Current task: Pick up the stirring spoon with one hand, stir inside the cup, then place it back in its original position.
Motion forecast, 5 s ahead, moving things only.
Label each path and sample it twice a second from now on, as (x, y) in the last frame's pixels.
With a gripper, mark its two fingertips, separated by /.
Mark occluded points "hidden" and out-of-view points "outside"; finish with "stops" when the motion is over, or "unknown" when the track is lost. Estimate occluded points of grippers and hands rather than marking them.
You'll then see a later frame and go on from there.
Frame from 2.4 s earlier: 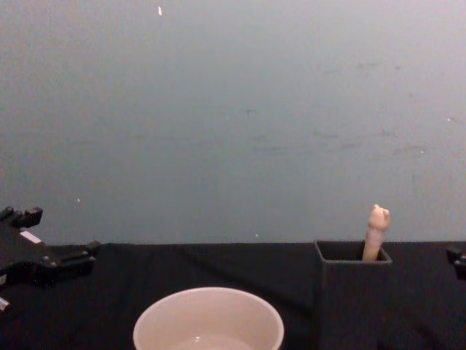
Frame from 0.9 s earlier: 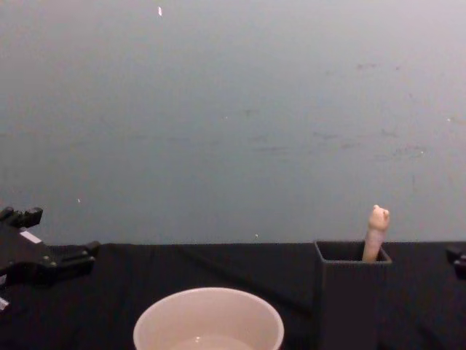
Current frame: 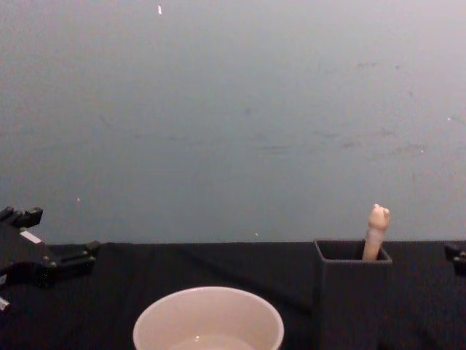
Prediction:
metal spoon with bear-shaped handle: (366, 276) (366, 276) (366, 276) (366, 276) (366, 276) (366, 276) (367, 276) (367, 276) (365, 248) (363, 177) (315, 172)
robot's right gripper: (449, 251)/outside (429, 246)/outside (388, 240)/(432, 220) (347, 229)/(395, 216) (339, 228)/(388, 216) (344, 226)/(382, 217) (356, 222)/(371, 219) (359, 222)/(370, 219) (357, 196)/(368, 194) (370, 112)/(380, 111) (335, 78)/(345, 76)

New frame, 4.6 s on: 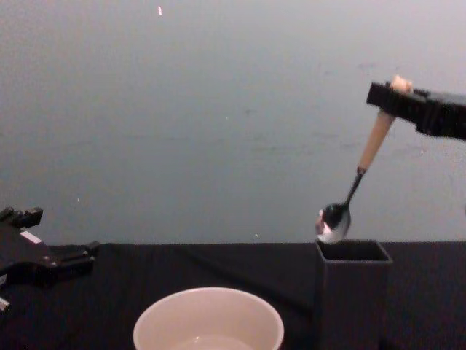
metal spoon with bear-shaped handle: (363, 160) (303, 174) (250, 222) (228, 265) (218, 287) (233, 289) (253, 300) (217, 306) (215, 282) (237, 281) (256, 293)
robot's right gripper: (371, 97)/(382, 96) (316, 86)/(326, 84) (249, 158)/(259, 151) (220, 209)/(230, 200) (200, 240)/(210, 229) (214, 235)/(223, 224) (237, 247)/(246, 235) (203, 252)/(213, 240) (199, 227)/(210, 218) (221, 225)/(231, 216) (246, 232)/(256, 222)

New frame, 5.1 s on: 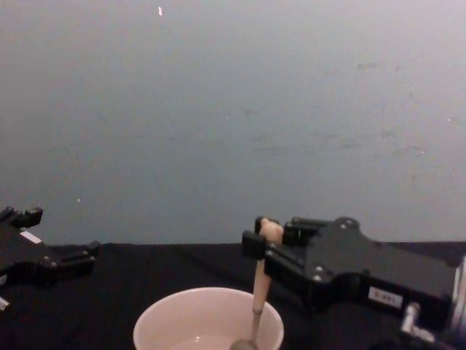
metal spoon with bear-shaped handle: (259, 296) (236, 289) (213, 283) (232, 281) (235, 289) (226, 305) (216, 288) (222, 280) (238, 278) (250, 290) (234, 297)
robot's right gripper: (246, 238)/(255, 228) (211, 246)/(221, 235) (197, 227)/(207, 218) (218, 225)/(229, 217) (241, 225)/(251, 216) (221, 253)/(231, 242) (194, 232)/(205, 223) (214, 221)/(225, 213) (223, 219)/(234, 211) (249, 225)/(259, 217) (212, 246)/(222, 235)

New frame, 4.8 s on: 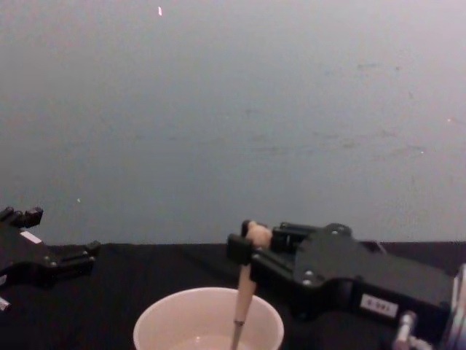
metal spoon with bear-shaped handle: (242, 304) (222, 286) (222, 277) (235, 263) (248, 229) (305, 184) (363, 139) (369, 168) (367, 202) (356, 237) (351, 256)
robot's right gripper: (233, 242)/(243, 232) (195, 233)/(206, 224) (212, 217)/(223, 209) (220, 219)/(231, 212) (238, 171)/(248, 164) (285, 95)/(294, 90) (362, 71)/(371, 67) (381, 92)/(390, 89) (361, 135)/(370, 131) (348, 178)/(357, 174) (340, 198)/(349, 194)

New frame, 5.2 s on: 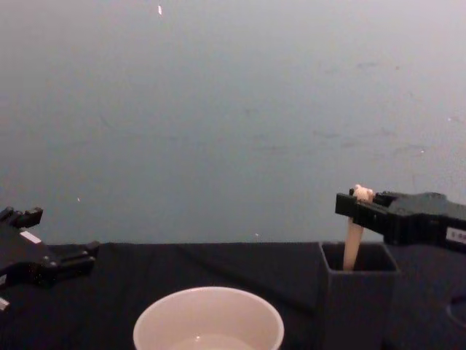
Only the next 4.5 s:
metal spoon with bear-shaped handle: (349, 260) (351, 266) (351, 273) (354, 275) (357, 276) (359, 276) stops
robot's right gripper: (339, 203)/(348, 199) (339, 209)/(348, 206) (339, 217)/(348, 213) (336, 218)/(350, 212) (325, 221)/(358, 208) (322, 219)/(364, 203) (382, 132)/(433, 125) (388, 241)/(440, 226) (387, 257)/(439, 242) (388, 255)/(440, 240)

